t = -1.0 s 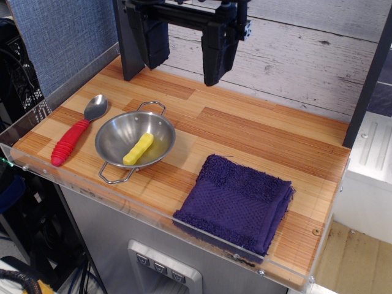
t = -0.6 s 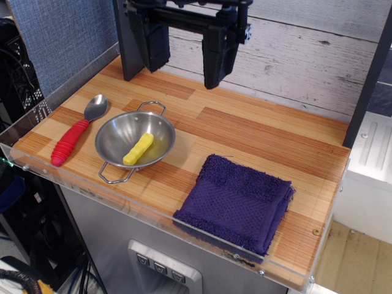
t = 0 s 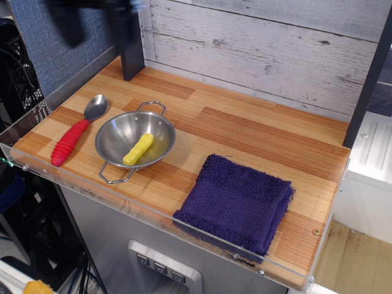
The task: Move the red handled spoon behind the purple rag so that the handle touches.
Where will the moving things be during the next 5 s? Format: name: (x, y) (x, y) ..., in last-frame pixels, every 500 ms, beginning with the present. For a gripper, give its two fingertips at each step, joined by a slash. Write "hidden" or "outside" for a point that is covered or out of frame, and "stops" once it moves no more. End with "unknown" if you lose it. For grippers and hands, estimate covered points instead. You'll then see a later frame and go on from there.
red handled spoon: (79, 129) (79, 129) (79, 129) (79, 129) (79, 129) (87, 130) (76, 123) (41, 105) (141, 59) (252, 74) (255, 118)
black robot gripper: (75, 45)/(121, 55) (11, 69)/(55, 78) (6, 98)/(49, 107) (30, 124)/(69, 132) (45, 144)/(83, 151) (59, 153)/(88, 159) (48, 147)/(72, 153) (18, 127)/(37, 133) (111, 80)/(138, 86) (223, 98)/(248, 106) (228, 141)/(253, 150)

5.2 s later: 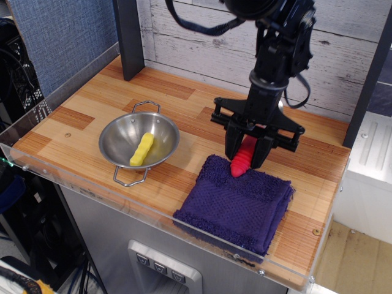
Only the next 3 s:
red handled spoon: (256, 136) (256, 139) (262, 136) (266, 135) stops
black robot gripper: (230, 159)/(255, 167) (230, 159)/(256, 168) (236, 148)/(264, 159) (237, 138)/(270, 150) (221, 129)/(269, 146) (182, 62)/(240, 76) (171, 57)/(222, 72)

